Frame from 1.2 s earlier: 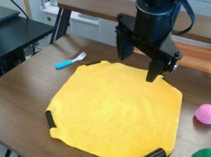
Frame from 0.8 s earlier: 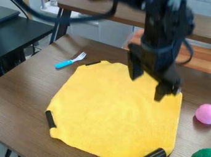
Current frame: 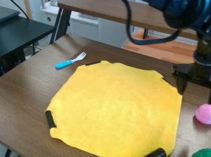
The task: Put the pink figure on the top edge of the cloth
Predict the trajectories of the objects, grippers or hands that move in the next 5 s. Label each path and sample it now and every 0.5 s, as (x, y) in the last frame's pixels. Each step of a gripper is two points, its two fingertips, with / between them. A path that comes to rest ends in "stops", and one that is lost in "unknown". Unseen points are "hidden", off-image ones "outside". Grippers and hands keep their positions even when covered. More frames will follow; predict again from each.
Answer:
pink egg-shaped figure: (206, 114) (206, 114) (206, 114) (203, 114) (191, 93) (153, 77) (108, 68) (94, 62) (95, 63) (98, 68) (98, 71)
black robot gripper: (181, 94)/(210, 106) (190, 103)/(210, 115) (193, 109)/(210, 123) (193, 113)/(210, 120) (180, 94)/(202, 99) (142, 78)/(164, 82) (98, 69)/(117, 73) (86, 64)/(103, 67) (87, 64)/(103, 67) (90, 69)/(106, 72) (87, 71)/(105, 75)

